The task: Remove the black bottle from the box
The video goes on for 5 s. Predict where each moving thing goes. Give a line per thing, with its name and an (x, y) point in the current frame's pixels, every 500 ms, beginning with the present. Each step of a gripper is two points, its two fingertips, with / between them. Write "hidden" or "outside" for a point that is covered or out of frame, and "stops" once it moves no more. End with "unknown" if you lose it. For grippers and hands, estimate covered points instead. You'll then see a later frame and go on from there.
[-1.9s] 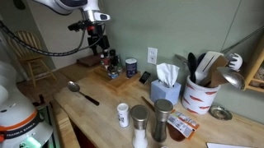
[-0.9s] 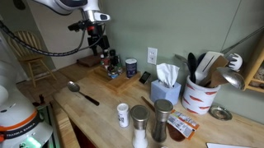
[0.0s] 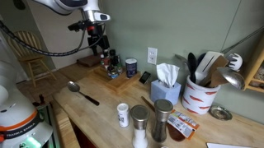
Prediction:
gripper: (106, 57)/(97, 56) (109, 56)/(100, 55) (115, 54)/(108, 50) (120, 55)/(113, 51) (122, 59)/(115, 55) (127, 62)/(119, 59) (132, 64)/(123, 62) (133, 65)/(124, 64) (132, 67)/(124, 64) (134, 67)/(126, 64) (136, 67)/(128, 64)

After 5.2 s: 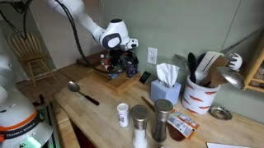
dark cylindrical bottle with white top: (132, 68) (132, 66) (135, 57) (142, 56) (138, 66) (135, 75) (134, 72) (128, 74) (130, 83) (143, 97) (143, 102)
gripper: (136, 67)/(128, 64) (136, 64)/(128, 60) (139, 53)/(131, 50) (147, 52)/(139, 49) (143, 61)/(137, 56) (137, 74)/(134, 67) (133, 71)/(135, 62) (127, 73)/(130, 64) (128, 83)/(132, 74) (139, 101)/(144, 88) (139, 109)/(145, 95)

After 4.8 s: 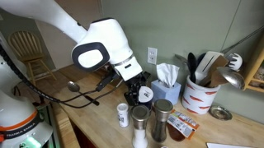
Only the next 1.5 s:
dark cylindrical bottle with white top: (144, 101) (141, 104) stops
gripper: (140, 107)/(146, 93) (137, 111)/(143, 96) (139, 104)/(144, 90) (125, 102)/(132, 90)

